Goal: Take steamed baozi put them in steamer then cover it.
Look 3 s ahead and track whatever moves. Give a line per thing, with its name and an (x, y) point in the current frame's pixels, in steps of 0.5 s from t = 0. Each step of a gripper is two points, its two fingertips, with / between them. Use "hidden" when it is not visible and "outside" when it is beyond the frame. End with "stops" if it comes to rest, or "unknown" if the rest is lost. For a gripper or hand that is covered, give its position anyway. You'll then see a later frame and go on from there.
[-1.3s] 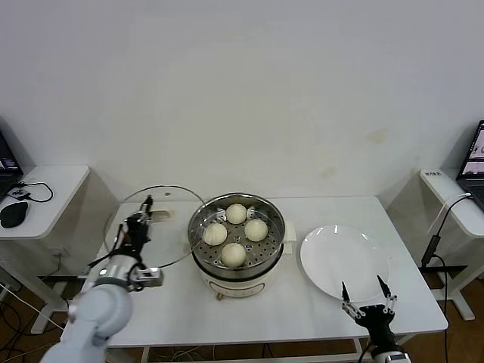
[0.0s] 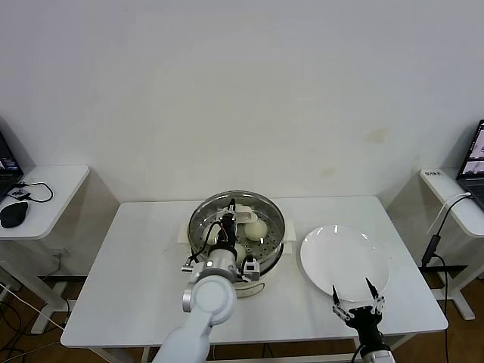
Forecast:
robot's left gripper: (235, 201)/(235, 203) (235, 202)/(235, 204) (235, 203)/(235, 207) (232, 199)/(235, 216) (214, 210)/(228, 233) (148, 257)/(185, 267) (126, 300)/(164, 301)
robot's right gripper: (367, 279)/(335, 284) (366, 279)/(335, 285) (364, 280)/(333, 286) (363, 281)/(332, 287) (365, 282)/(334, 289) (359, 284)/(328, 293) (353, 295)/(323, 304)

